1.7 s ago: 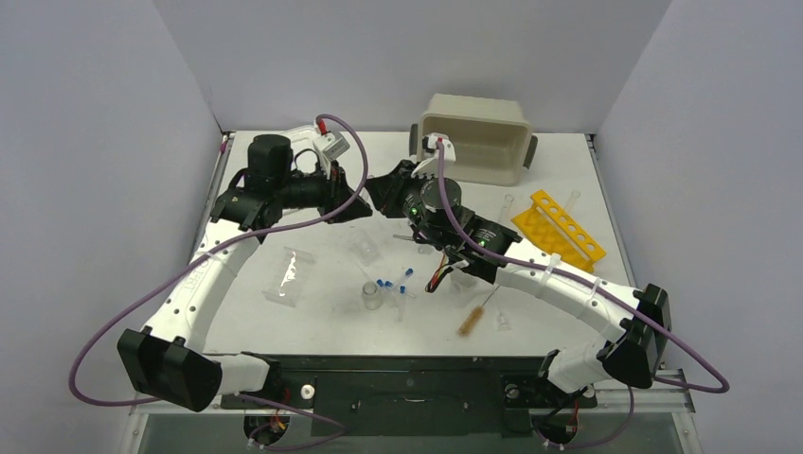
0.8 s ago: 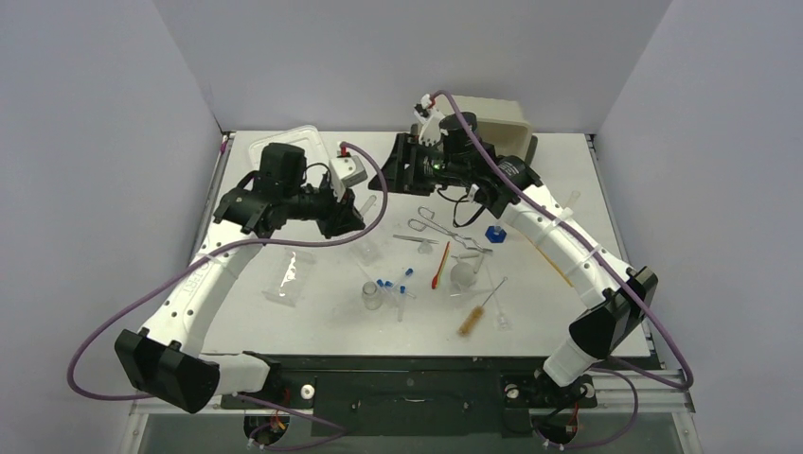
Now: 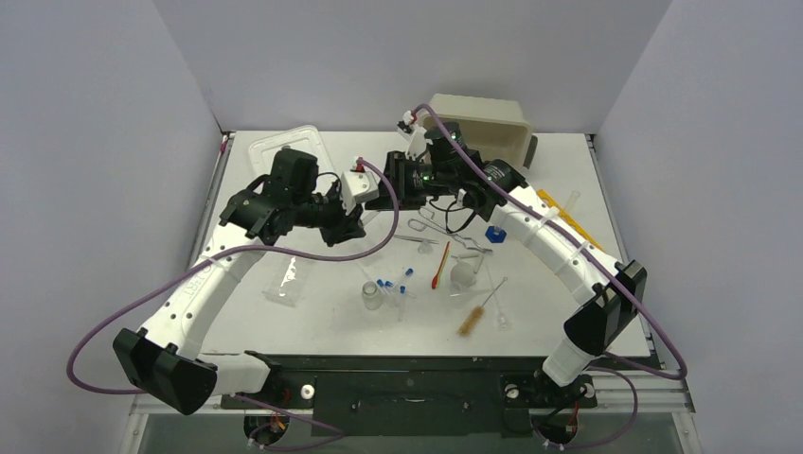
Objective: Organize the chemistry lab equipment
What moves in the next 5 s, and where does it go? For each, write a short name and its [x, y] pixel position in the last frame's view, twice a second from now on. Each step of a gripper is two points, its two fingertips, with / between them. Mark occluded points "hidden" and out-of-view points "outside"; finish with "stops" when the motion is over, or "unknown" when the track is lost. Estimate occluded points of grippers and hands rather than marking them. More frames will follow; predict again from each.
clear glass test tube: [369, 218] [370, 220] [371, 222] [371, 224] [382, 225] [446, 225] [501, 226] hidden hidden hidden hidden
robot's left gripper: [364, 228]/[366, 232] [362, 231]/[363, 235] [362, 232]/[364, 235] [364, 232]/[365, 236] [364, 231]/[365, 235] [355, 216]/[368, 247] [330, 206]/[351, 234] stops
robot's right gripper: [365, 207]/[374, 207] [362, 213]/[369, 213] [363, 217]/[369, 217] [369, 221]/[378, 221] [372, 221]/[377, 221] [381, 219]/[385, 220] [514, 233]/[519, 236] [569, 243]/[574, 247] [578, 242]/[583, 245] [574, 236]/[579, 240] [572, 235]/[577, 239]

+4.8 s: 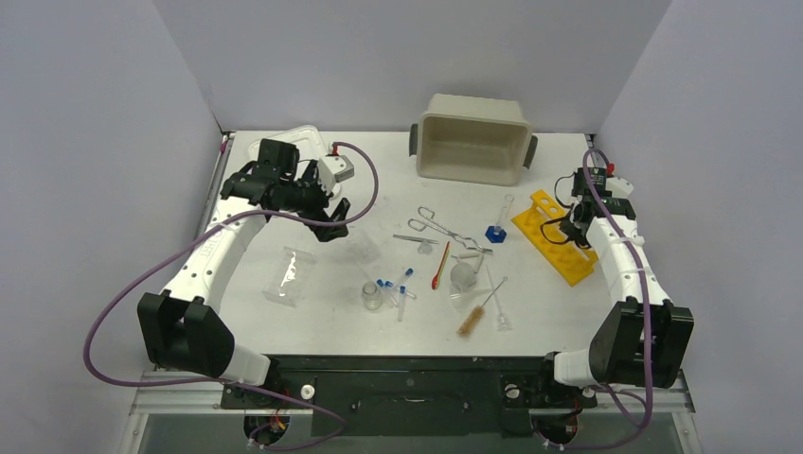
robot's left gripper: [329, 205]/[348, 232] [328, 205]/[347, 232] [328, 205]/[347, 232] [328, 205]/[347, 231] [327, 204]/[346, 231] [326, 204]/[345, 231] [324, 204]/[344, 230] [317, 201]/[341, 222] [280, 210]/[309, 224] [271, 250]/[298, 263] [277, 258]/[300, 270]
robot's right gripper: [573, 235]/[577, 238] [572, 236]/[576, 239] [572, 240]/[577, 243] [571, 240]/[576, 243] [569, 243]/[573, 246] [564, 233]/[581, 245] [524, 223]/[535, 229] [532, 227]/[543, 234] [546, 227]/[560, 238] [501, 214]/[524, 223] [444, 242]/[466, 242]

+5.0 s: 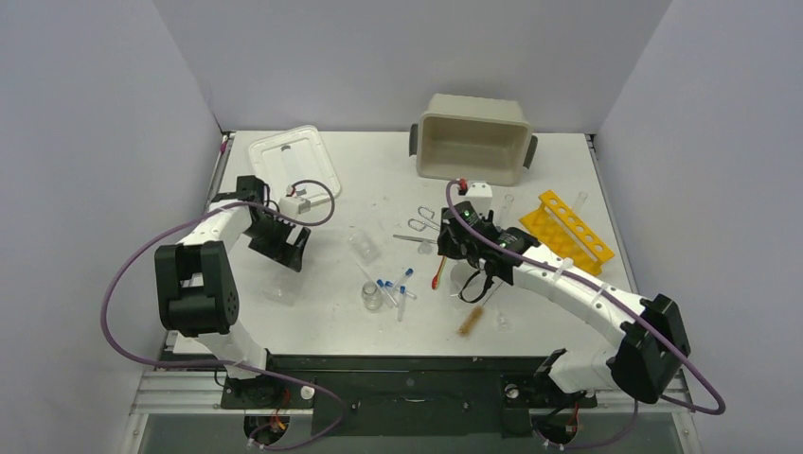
clear plastic tube rack: [289, 276] [292, 278] [314, 282] stops
blue-capped tube: [401, 280] [401, 280] [401, 280] [401, 280] [401, 280] [401, 280] [401, 278] [400, 277] [401, 273] [402, 260] [376, 225]
robot's left gripper: [276, 257]/[300, 269] [292, 263]/[307, 276] [314, 263]/[329, 281] [295, 222]/[317, 242] [291, 225]/[316, 245] [289, 226]/[314, 246] [287, 230]/[311, 250] [286, 227]/[310, 249] [285, 227]/[310, 249] [295, 214]/[320, 233] [342, 213]/[358, 230]
robot's right gripper: [445, 241]/[468, 241] [439, 245]/[459, 244] [438, 246]/[461, 246] [406, 250]/[427, 248] [392, 268]/[412, 267] [401, 266]/[424, 265] [392, 274]/[417, 276] [391, 271]/[411, 275] [400, 267]/[404, 268] [406, 244]/[410, 246] [374, 203]/[379, 203]

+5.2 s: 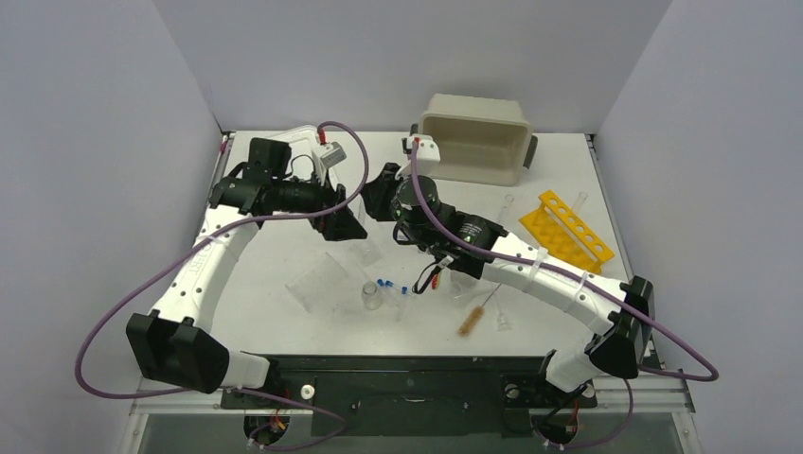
blue-capped tube: [363, 208] [355, 205] [348, 205] [346, 208] [347, 212] [348, 216] [354, 229] hidden hidden hidden hidden
robot's left gripper: [354, 215]/[368, 233] [360, 218]/[362, 220] [352, 219]/[354, 221] [346, 225]/[347, 228] [345, 226]/[347, 229] [344, 229]/[345, 232] [320, 215]/[335, 233] [263, 231]/[283, 242] [250, 264]/[269, 274] stops
robot's right gripper: [361, 188]/[366, 188] [354, 189]/[359, 189] [356, 171]/[375, 173] [346, 193]/[363, 195] [346, 205]/[356, 206] [349, 210]/[353, 210] [359, 223]/[364, 222] [337, 240]/[341, 237] [317, 245]/[321, 242] [321, 251]/[324, 249] [326, 256]/[330, 253]

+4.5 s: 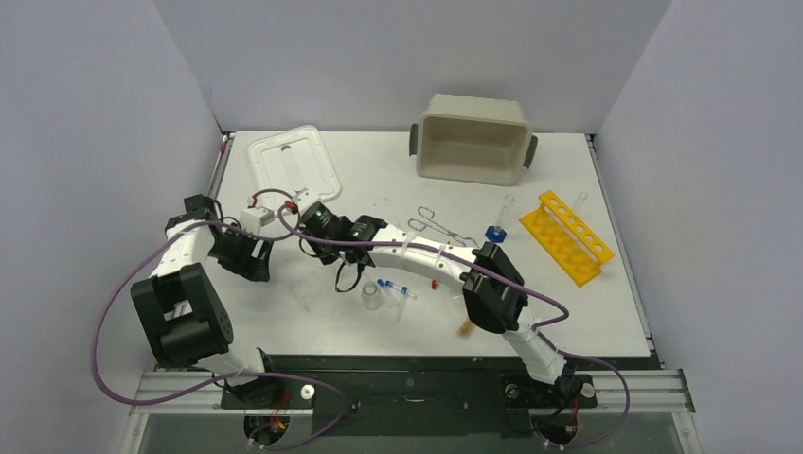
blue-capped tube: [400, 290] [400, 290] [400, 290] [400, 290] [400, 290] [400, 290] [400, 290] hidden [360, 202] [350, 200] [340, 197]
robot's left gripper: [249, 268]/[268, 278] [249, 268]/[268, 277] [250, 266]/[269, 275] [251, 260]/[270, 270] [250, 244]/[270, 257] [256, 247]/[275, 260] [256, 241]/[277, 252] [262, 237]/[282, 248] [284, 213]/[307, 228] [311, 189]/[329, 207] [336, 201]/[346, 219]
robot's right gripper: [321, 252]/[324, 249] [326, 256]/[330, 253] [327, 261]/[341, 250] [347, 244]/[365, 233] [389, 269]/[400, 263] [392, 281]/[403, 274] [395, 288]/[405, 281] [409, 269]/[413, 267] [391, 216]/[396, 214] [344, 191]/[349, 191] [333, 190]/[338, 189]

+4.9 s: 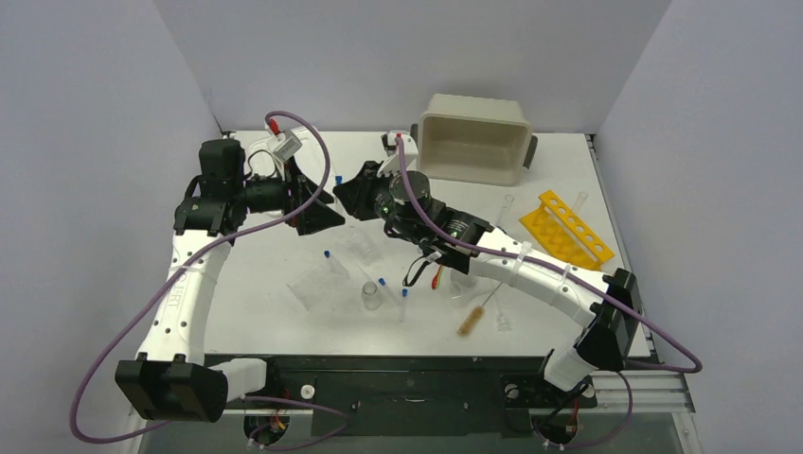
blue-capped tube: [341, 197] [334, 201] [330, 206] [327, 210] [327, 213] [335, 223] [332, 247] hidden hidden hidden hidden
robot's left gripper: [334, 198]/[345, 217] [339, 210]/[341, 213] [335, 213]/[337, 215] [332, 216]/[334, 218] [332, 221]/[333, 223] [322, 213]/[338, 233] [273, 210]/[298, 224] [249, 253]/[276, 263] [247, 261]/[275, 272] stops
robot's right gripper: [335, 189]/[340, 188] [328, 194]/[333, 193] [332, 190]/[344, 190] [328, 191]/[341, 190] [327, 201]/[331, 201] [336, 212]/[340, 212] [337, 224]/[341, 223] [309, 258]/[312, 254] [302, 262]/[305, 258] [307, 256]/[310, 252] [311, 255]/[314, 251]

